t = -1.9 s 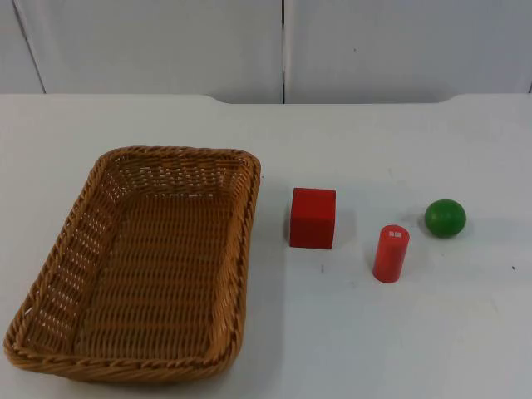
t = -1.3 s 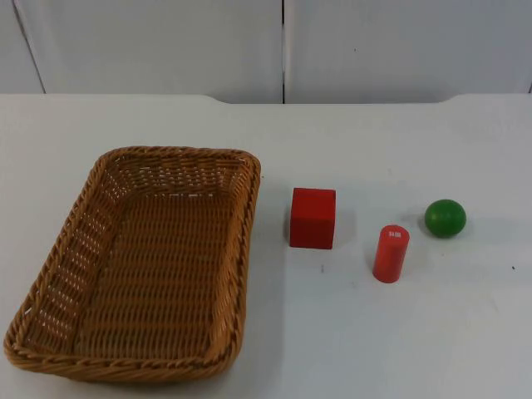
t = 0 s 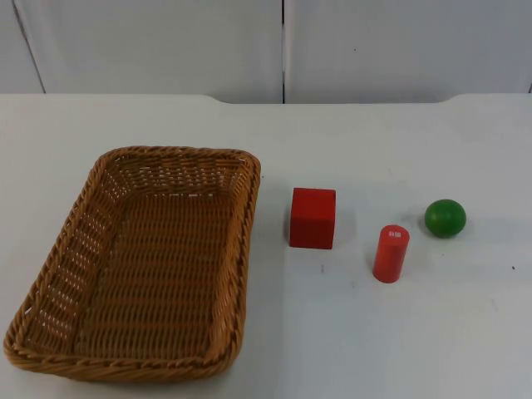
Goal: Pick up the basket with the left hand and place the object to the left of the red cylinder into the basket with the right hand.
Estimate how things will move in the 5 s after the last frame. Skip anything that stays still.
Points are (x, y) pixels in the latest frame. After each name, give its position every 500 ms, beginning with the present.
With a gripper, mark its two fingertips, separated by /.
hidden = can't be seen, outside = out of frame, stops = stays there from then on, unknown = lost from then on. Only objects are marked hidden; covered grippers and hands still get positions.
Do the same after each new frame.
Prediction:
left gripper: outside outside outside outside outside outside (93, 216)/(2, 206) (97, 224)/(10, 222) (112, 237)/(31, 243) (124, 249)/(47, 254) (132, 260)/(53, 260)

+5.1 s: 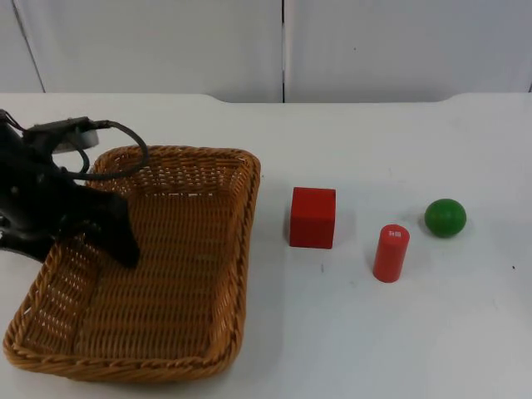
brown wicker basket: (143, 264) (140, 269) (143, 259) (138, 233) (133, 205) (129, 215) (125, 225) stops
left gripper: (133, 263)/(55, 261) (101, 263)/(81, 260) (103, 252)/(84, 248) (90, 225)/(70, 222) (76, 196)/(53, 194) (71, 206)/(48, 203) (66, 215)/(43, 212) stops

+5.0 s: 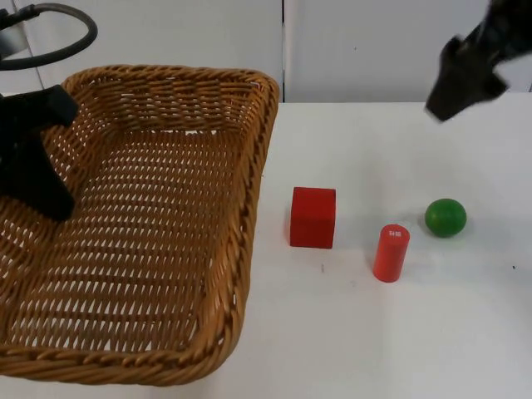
red cube: (313, 218) (313, 218) (313, 218) (313, 218) (313, 218) (314, 213) (322, 173) (338, 100) (369, 8) (389, 3) (402, 6)
right gripper: (435, 116)/(431, 106) (370, 192)/(366, 182) (326, 219)/(335, 171) (305, 241)/(316, 176) (301, 245)/(309, 181) (302, 234)/(309, 182) (309, 190)/(317, 147) (324, 115)/(335, 78) (353, 15)/(370, 0) (376, 9)/(394, 0) (385, 12)/(405, 0)

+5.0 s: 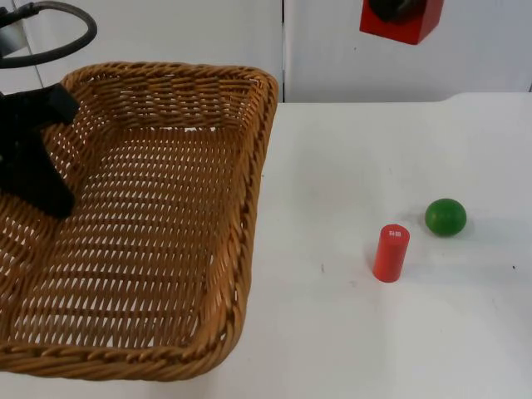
red cube: (402, 6) (310, 3) (225, 0) (182, 60) (176, 121) (173, 141) (172, 148) stops
right gripper: (385, 12)/(405, 0) (292, 7)/(318, 0) (205, 5)/(233, 0) (156, 72)/(193, 40) (150, 136)/(186, 99) (135, 128)/(187, 86) outside outside outside outside outside

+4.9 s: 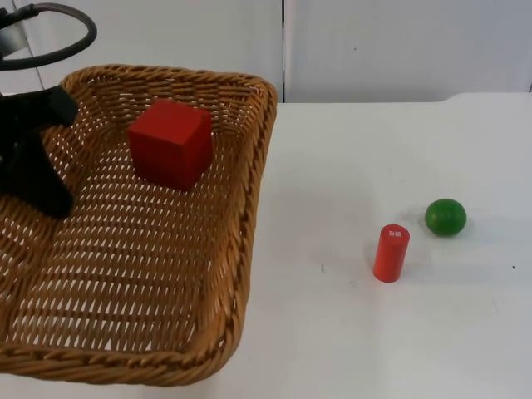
brown wicker basket: (124, 224) (124, 221) (137, 222) (152, 227) (159, 229) (162, 231) stops
red cube: (170, 144) (169, 148) (178, 160) (192, 176) (201, 179) (203, 180) (203, 182) stops
left gripper: (64, 214)/(41, 210) (69, 214)/(46, 210) (86, 217)/(66, 214) (110, 224)/(92, 221) (122, 226)/(105, 222) (126, 227)/(108, 223) (121, 209)/(87, 208) (115, 187)/(59, 189) (108, 164)/(31, 170) outside outside

